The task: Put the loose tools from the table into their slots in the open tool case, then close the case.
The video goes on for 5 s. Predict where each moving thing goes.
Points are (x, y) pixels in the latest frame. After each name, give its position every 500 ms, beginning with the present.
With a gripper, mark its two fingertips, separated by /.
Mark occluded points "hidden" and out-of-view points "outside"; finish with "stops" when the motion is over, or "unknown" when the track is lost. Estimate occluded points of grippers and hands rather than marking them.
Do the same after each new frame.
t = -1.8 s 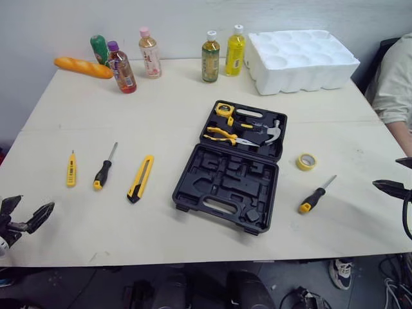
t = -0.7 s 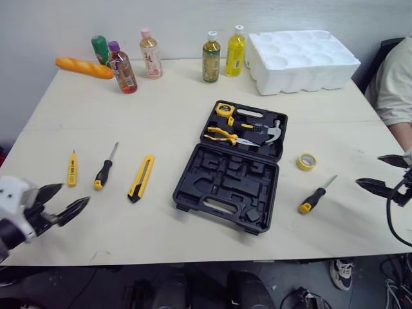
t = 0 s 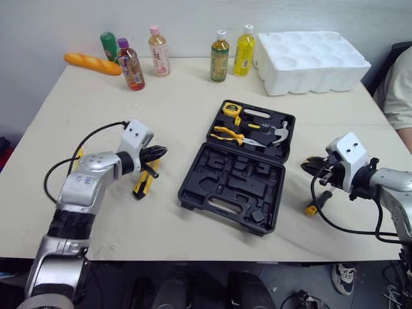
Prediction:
black tool case: (239, 167) (240, 167) (240, 166) (239, 167) (237, 175) (229, 184) (231, 186) stops
black and yellow flathead screwdriver: hidden (111, 165) (111, 165) (109, 164) (103, 166) (102, 166) (107, 165) (107, 165) (107, 164) (109, 164) (123, 150)
black and yellow Phillips screwdriver: (323, 198) (323, 198) (322, 198) (320, 197) (317, 194) (315, 193) (317, 196) stops
yellow voltage tester pen: (79, 163) (79, 163) (79, 164) (76, 164) (70, 166) (68, 167) (73, 165) (74, 165) (74, 164) hidden hidden
yellow utility knife: (147, 175) (147, 175) (147, 175) (145, 175) (140, 177) (139, 177) (142, 176) stops
left gripper: (164, 147)/(167, 150) (192, 142)/(196, 145) (199, 141)/(203, 145) (200, 144)/(203, 148) (194, 158)/(195, 162) (168, 171)/(172, 178) (108, 187)/(125, 202) (102, 183)/(122, 195) (96, 180)/(119, 187) (96, 173)/(119, 176) (116, 156)/(128, 161)
right gripper: (306, 159)/(301, 165) (292, 165)/(288, 168) (287, 164)/(284, 168) (285, 162)/(282, 166) (278, 162)/(276, 166) (280, 167)/(277, 173) (327, 168)/(316, 187) (291, 156)/(284, 183) (255, 145)/(252, 179) (221, 139)/(219, 175) (218, 140)/(217, 173)

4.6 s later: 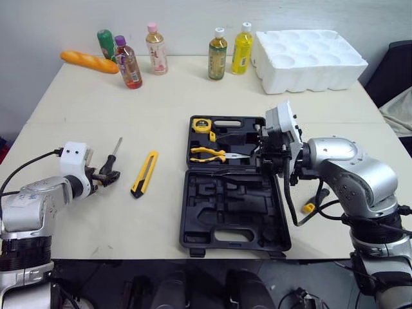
black and yellow flathead screwdriver: (109, 164) (127, 146) (213, 167) (215, 170) (217, 174) (220, 178) (222, 178) (222, 181) stops
left gripper: (98, 170)/(120, 173) (120, 152)/(130, 158) (200, 162)/(201, 174) (207, 161)/(208, 170) (215, 159)/(216, 166) (223, 157)/(223, 162) (220, 171)/(220, 175) (223, 178)/(222, 182) (226, 179)/(225, 183) (154, 190)/(165, 194) (64, 203)/(89, 207)
right gripper: (215, 139)/(212, 174) (218, 140)/(218, 173) (265, 168)/(254, 199) (269, 171)/(257, 200) (274, 174)/(259, 202) (278, 176)/(262, 203) (278, 176)/(261, 202) (277, 178)/(262, 204) (279, 179)/(264, 205) (326, 186)/(306, 207) (384, 193)/(360, 210)

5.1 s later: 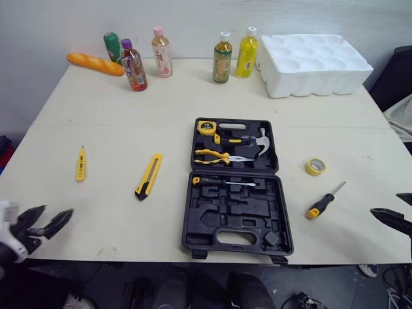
black tool case: (236, 189) (233, 188) (230, 186) (228, 185) (227, 185) (225, 185) (229, 185) stops
black and yellow flathead screwdriver: (220, 182) (216, 181) (213, 180) (211, 180) (209, 180) (208, 180) (212, 179) stops
black and yellow Phillips screwdriver: (324, 202) (320, 199) (317, 196) (314, 185) (311, 170) (308, 154) (251, 181) (241, 188) (243, 190) stops
yellow voltage tester pen: (81, 165) hidden hidden hidden hidden (66, 169) (69, 166) (71, 165) (71, 165) stops
yellow utility knife: (149, 176) (145, 177) (142, 177) (139, 177) (138, 178) (136, 179) (140, 176) hidden hidden hidden hidden
left gripper: (46, 205)/(73, 209) (122, 185)/(135, 204) (198, 165)/(197, 198) (225, 158)/(219, 197) (219, 160)/(215, 198) (213, 162)/(210, 198) (187, 171)/(191, 204) (192, 172)/(194, 204) (194, 173)/(196, 205) (197, 173)/(199, 206) (198, 172)/(200, 205)
right gripper: (395, 194)/(370, 211) (365, 193)/(343, 203) (336, 191)/(316, 195) (321, 184)/(305, 186) (317, 173)/(304, 176) (313, 162)/(303, 165) (261, 177)/(257, 190) (247, 181)/(244, 194) (247, 181)/(244, 197) (248, 174)/(247, 204) (242, 179)/(240, 197)

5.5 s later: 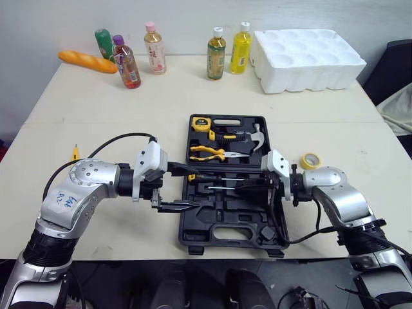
yellow voltage tester pen: (75, 164) (73, 165) (72, 166) (72, 167) (71, 168) (71, 166) (71, 164) (78, 161) (76, 162) (164, 182) (208, 193)
left gripper: (200, 171)/(202, 205) (191, 166)/(197, 197) (183, 161)/(192, 189) (116, 180)/(134, 198) (35, 206)/(63, 212) (38, 192)/(65, 194) (61, 168)/(87, 169) (71, 162)/(89, 165) (72, 167)/(79, 169) (158, 180)/(159, 187) (200, 187)/(199, 197)
right gripper: (236, 184)/(234, 189) (238, 181)/(235, 190) (240, 178)/(236, 191) (300, 174)/(288, 188) (374, 170)/(353, 184) (311, 155)/(296, 177) (213, 136)/(209, 170) (206, 135)/(200, 169) (207, 135)/(202, 171) (234, 174)/(230, 206) (249, 190)/(247, 221)

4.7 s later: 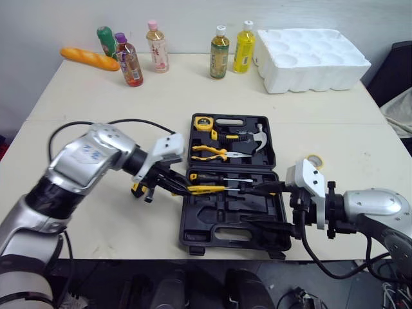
yellow voltage tester pen: (200, 190) (213, 195) (219, 196) (220, 196) (220, 196) (218, 196) stops
left gripper: (192, 185)/(191, 194) (205, 188)/(204, 198) (213, 192)/(211, 203) (214, 167)/(213, 192) (228, 189)/(225, 192) (224, 191)/(220, 195) (219, 192)/(216, 196) (186, 161)/(191, 183) (87, 176)/(106, 189) (83, 181)/(107, 190) (122, 175)/(145, 183)
right gripper: (245, 189)/(242, 220) (252, 191)/(250, 222) (259, 190)/(256, 221) (259, 190)/(256, 221) (266, 187)/(255, 218) (267, 186)/(257, 217) (268, 186)/(256, 217) (305, 181)/(289, 206) (381, 189)/(356, 207) (371, 178)/(349, 199) (295, 167)/(284, 198)

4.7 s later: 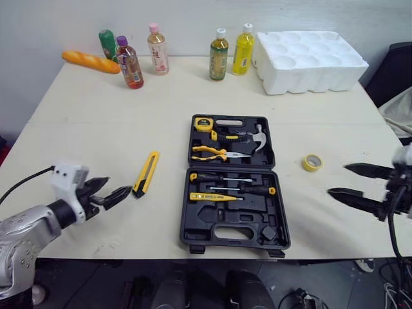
yellow utility knife: (145, 174) (149, 173) (150, 173) (177, 176) (218, 201) (233, 215) stops
left gripper: (109, 178)/(132, 187) (131, 173)/(153, 181) (140, 173)/(156, 179) (170, 173)/(177, 185) (205, 194)/(210, 210) (222, 200)/(225, 220) (230, 200)/(230, 217) (232, 212)/(231, 217) (227, 214)/(226, 219) (164, 188)/(172, 200) (90, 174)/(110, 188)
right gripper: (344, 167)/(327, 191) (262, 167)/(255, 203) (244, 166)/(237, 204) (262, 185)/(255, 222) (282, 208)/(276, 245) (287, 214)/(282, 252) (286, 212)/(280, 248) (286, 208)/(277, 243) (285, 206)/(276, 241) (340, 196)/(322, 220) (409, 194)/(380, 207)

